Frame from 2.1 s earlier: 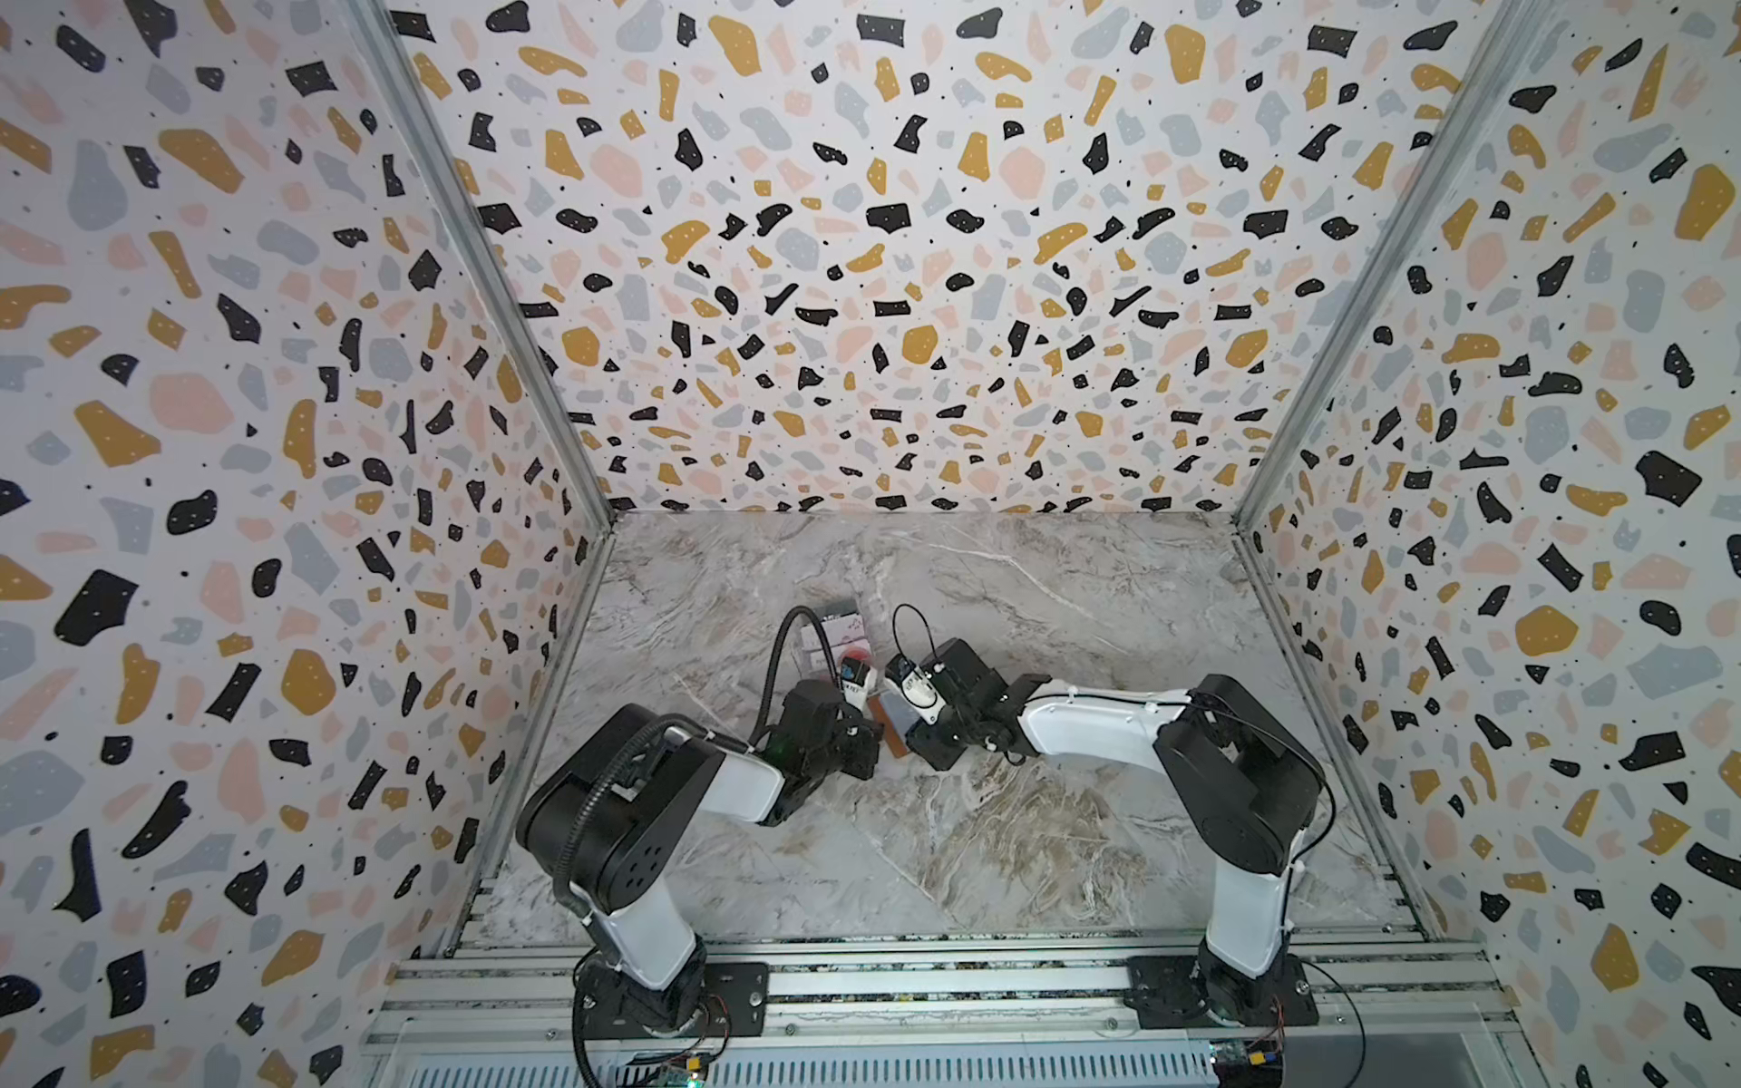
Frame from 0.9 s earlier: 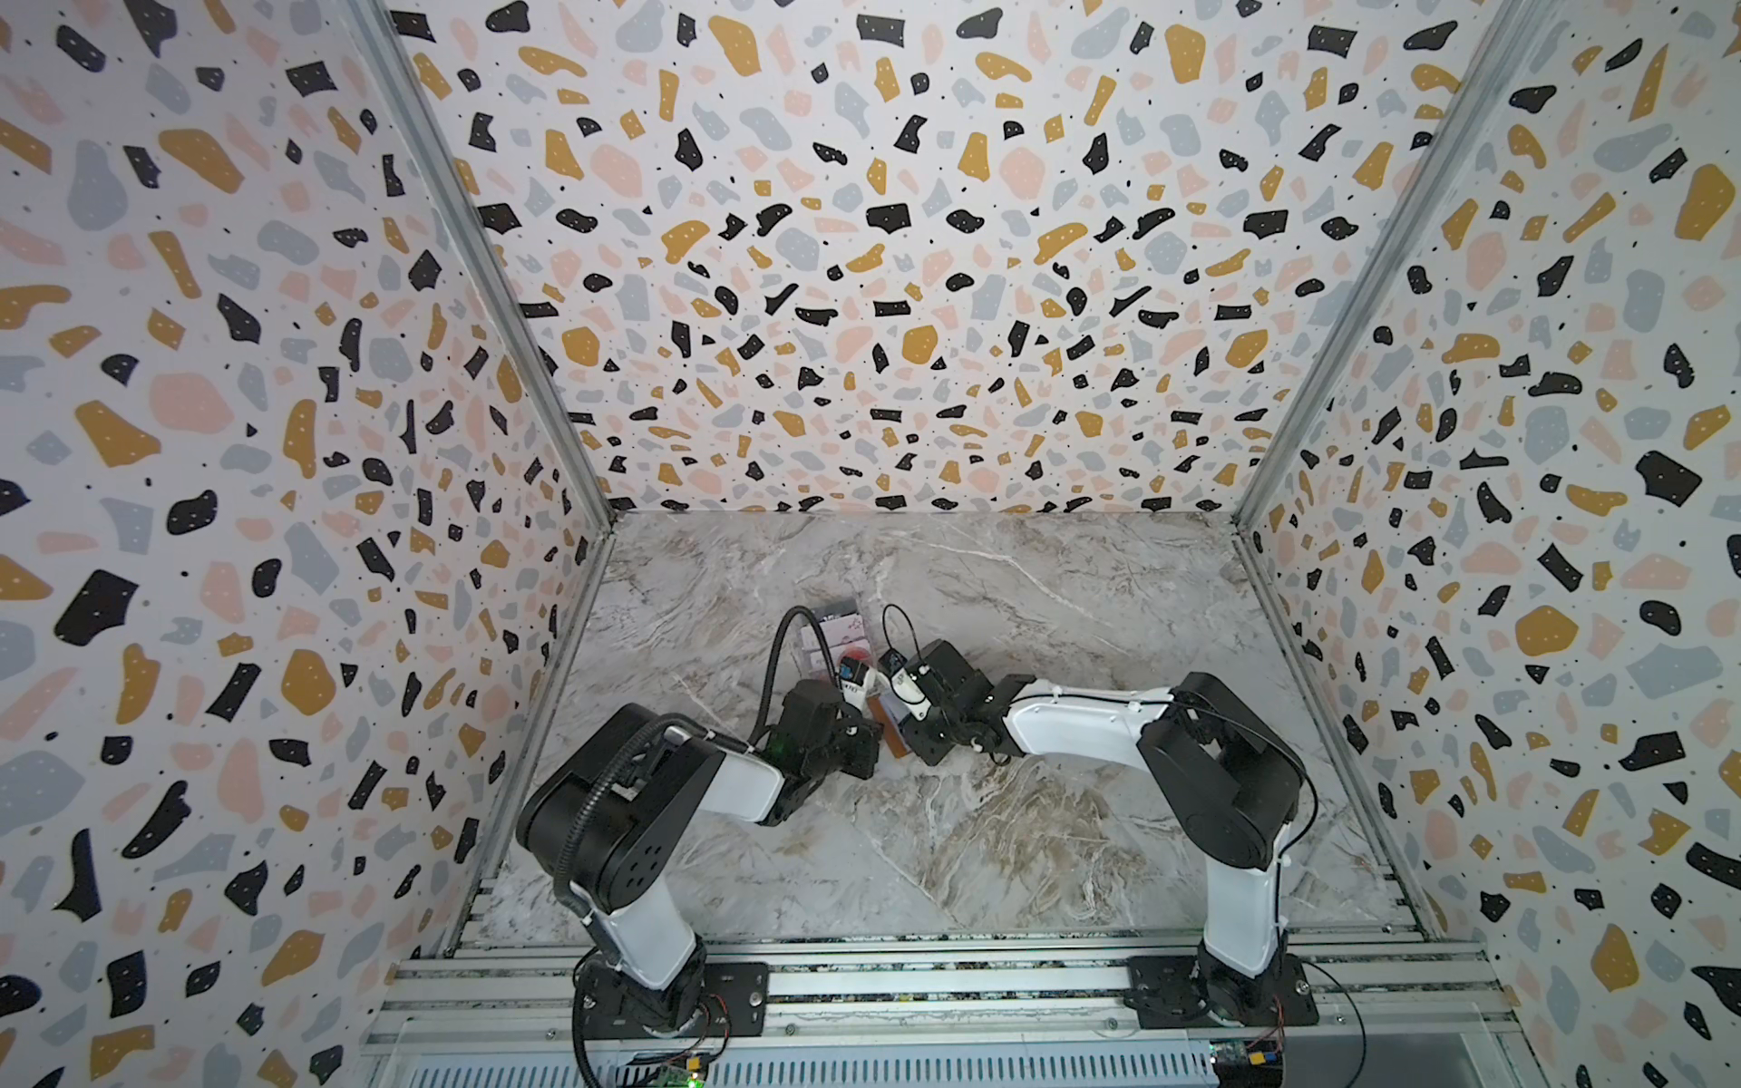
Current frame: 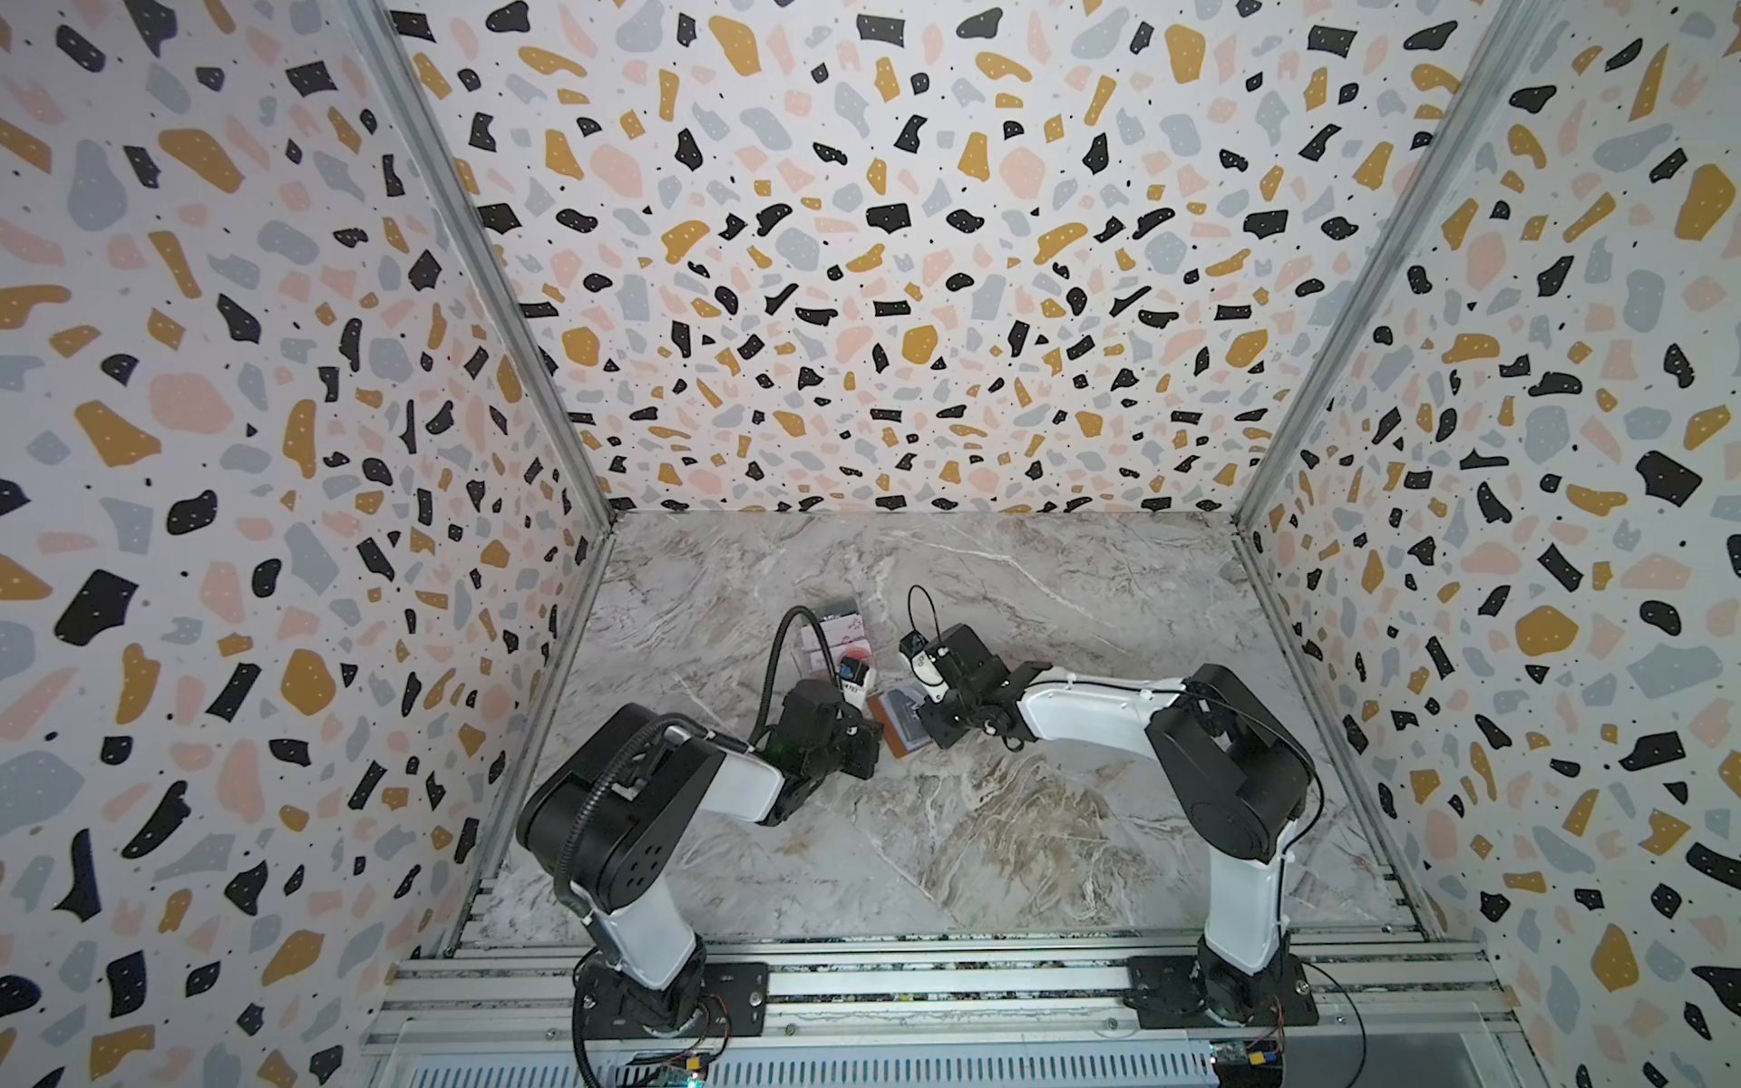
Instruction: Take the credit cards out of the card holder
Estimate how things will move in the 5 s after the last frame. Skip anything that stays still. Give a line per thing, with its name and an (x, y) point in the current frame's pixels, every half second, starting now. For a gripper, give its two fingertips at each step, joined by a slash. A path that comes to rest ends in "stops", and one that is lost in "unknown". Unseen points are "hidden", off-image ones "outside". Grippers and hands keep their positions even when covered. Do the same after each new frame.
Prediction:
brown card holder: (906, 715) (917, 710) (921, 707) (925, 704) (924, 715) (922, 732) (924, 755) stops
black credit card: (903, 715) (911, 713) (911, 711) (911, 710) (909, 717) (906, 729) (904, 754) stops
robot's right gripper: (932, 708)/(934, 707) (958, 701)/(960, 700) (976, 695)/(996, 687) (952, 685)/(979, 673) (958, 698)/(978, 690) (962, 741)/(980, 733) (966, 741)/(994, 730) (917, 736)/(937, 733) (909, 745)/(927, 744) stops

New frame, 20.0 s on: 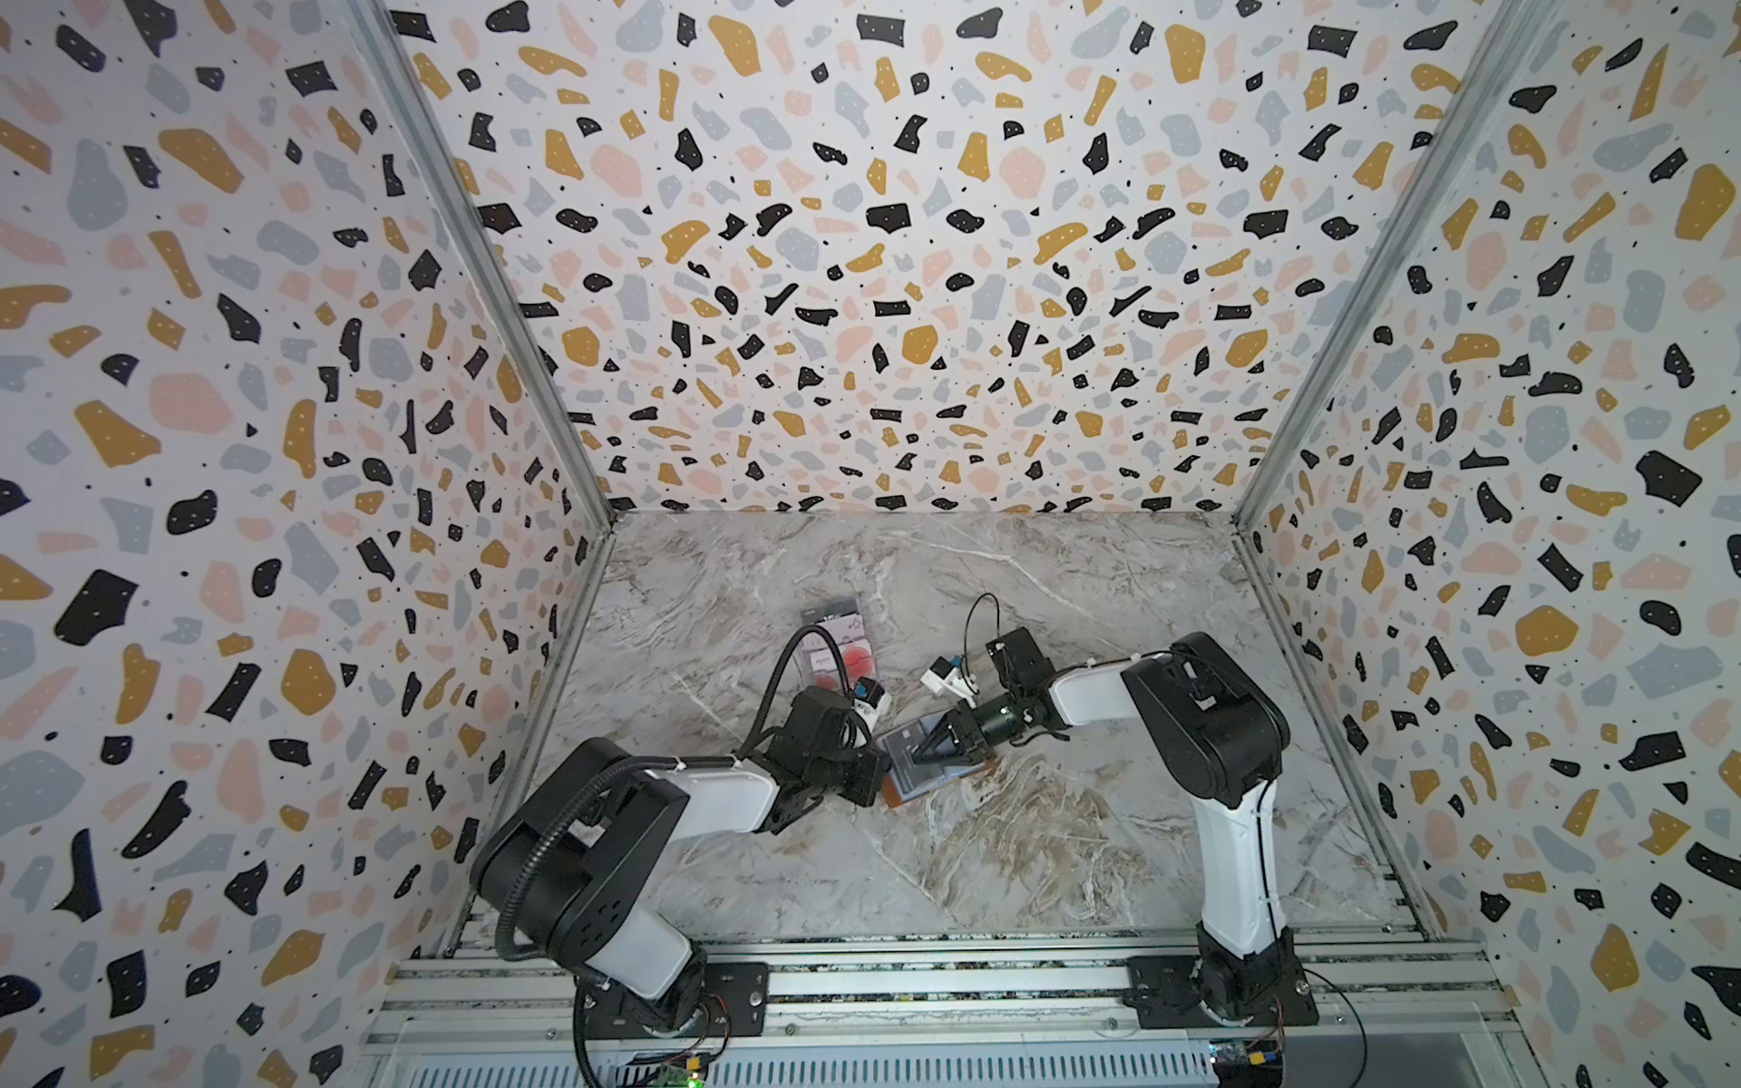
black credit card: (909, 753) (909, 753) (909, 753) (909, 753) (911, 751) (923, 744) (940, 732) (961, 711) (972, 695) (946, 730) (941, 715)
robot's left gripper: (886, 764)/(886, 764) (892, 750)/(892, 750) (897, 753)/(897, 753) (893, 763)/(893, 763) (894, 762)/(894, 762) (895, 761)/(895, 761) (895, 760)/(895, 760) (892, 757)/(892, 757) (894, 668)/(915, 685) (912, 702)/(923, 723) (924, 726)/(924, 727)
robot's right gripper: (913, 760)/(916, 763) (910, 759)/(913, 761) (905, 760)/(908, 763) (904, 760)/(908, 763) (910, 758)/(913, 761) (922, 752)/(924, 754) (938, 744)/(938, 744) (975, 717)/(975, 717) (987, 700)/(987, 700) (958, 736)/(958, 736) (940, 746)/(940, 731)

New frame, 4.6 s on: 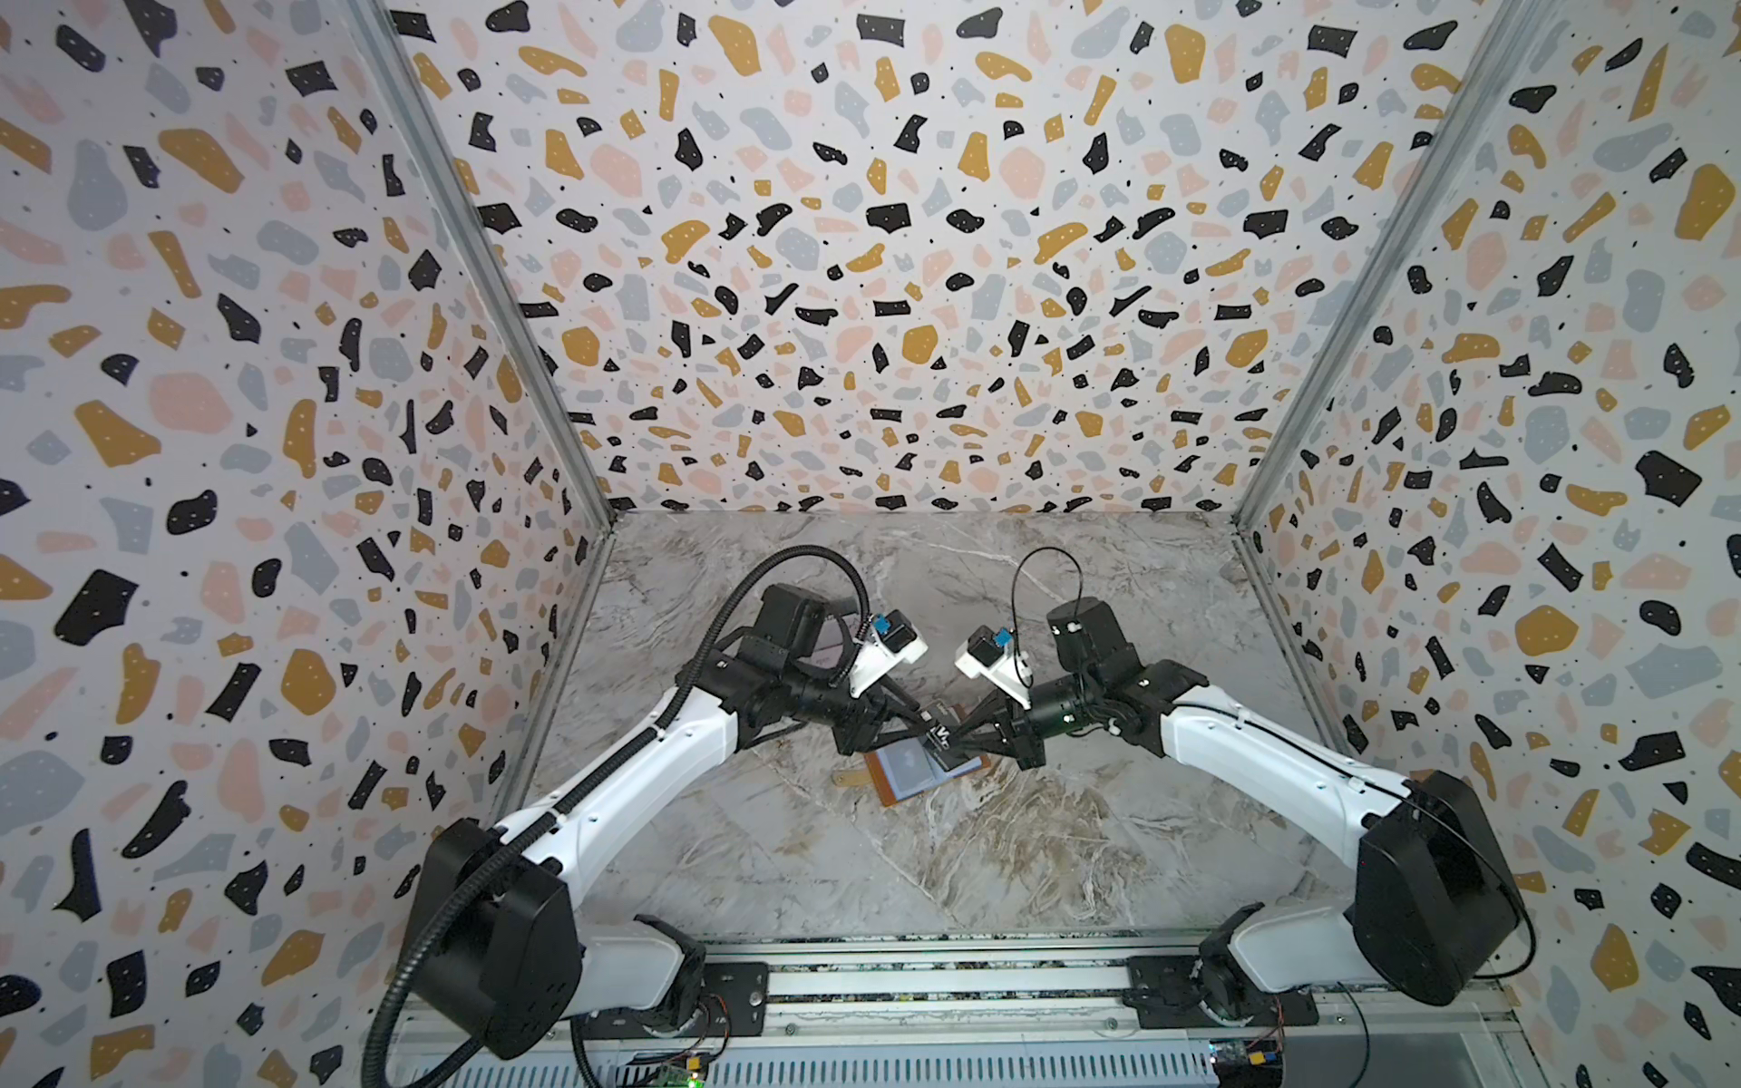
black credit card: (941, 737) (941, 710) (941, 683) (941, 666) (930, 698) (899, 711) (866, 660) (827, 609) stops
robot's left gripper: (916, 708)/(924, 727) (926, 716)/(926, 716) (919, 660)/(919, 660) (914, 653)/(923, 664) (916, 680)/(924, 700) (911, 711)/(912, 712) (858, 641)/(858, 642) (827, 588)/(827, 588) (832, 599)/(832, 600) stops
robot's right gripper: (949, 741)/(949, 741) (947, 742)/(948, 718) (950, 713)/(950, 696) (951, 688)/(951, 688) (951, 729)/(951, 729) (937, 742)/(937, 740) (961, 722)/(969, 703) (963, 719)/(972, 701) stops

